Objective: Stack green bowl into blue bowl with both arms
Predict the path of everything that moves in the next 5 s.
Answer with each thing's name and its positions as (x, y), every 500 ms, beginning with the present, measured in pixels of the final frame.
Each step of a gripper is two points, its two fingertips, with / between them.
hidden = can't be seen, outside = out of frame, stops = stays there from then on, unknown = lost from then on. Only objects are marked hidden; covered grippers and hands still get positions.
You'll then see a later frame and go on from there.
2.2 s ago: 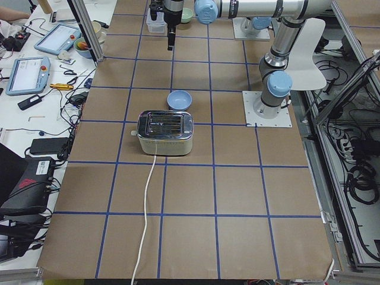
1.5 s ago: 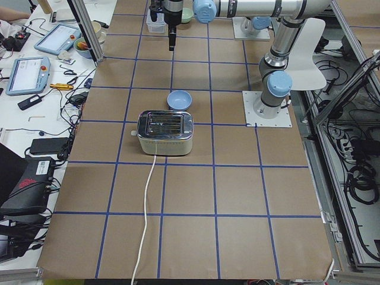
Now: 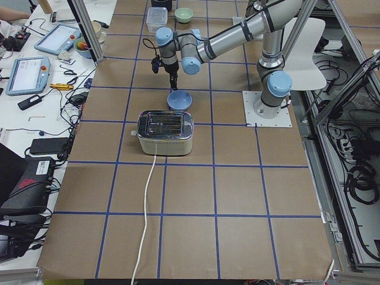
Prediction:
blue bowl: (179, 100) (179, 100) (180, 100) (177, 79) (175, 57) (176, 53) (172, 56) (169, 58) stops
robot's left gripper: (177, 94)/(177, 82) (181, 98)/(180, 89) (180, 95)/(180, 93) (174, 80)/(174, 79) (175, 50)/(174, 49) (175, 48)/(175, 47) (172, 52)/(172, 51) (168, 53)/(168, 47) (161, 54)/(161, 43) (169, 56)/(171, 43) (171, 49)/(174, 36)
robot's right gripper: outside outside outside outside outside outside outside outside outside (185, 7)/(185, 0) (187, 13)/(187, 8)

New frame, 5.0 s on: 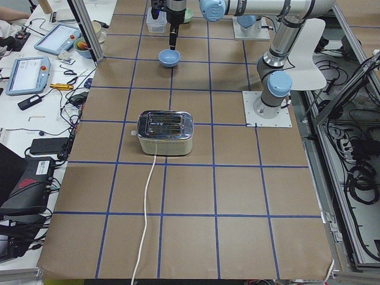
green bowl: (184, 15) (186, 16) (180, 20) (173, 25) (164, 34) (162, 43) (166, 50) (169, 55) stops
robot's right gripper: (187, 13)/(187, 8) (187, 13)/(187, 12) (181, 10)/(181, 10) (173, 18)/(172, 18) (164, 31)/(164, 31) (164, 39)/(164, 38) (168, 45)/(168, 45) (168, 48)/(169, 46) (166, 31)/(166, 24) (168, 5)/outside outside

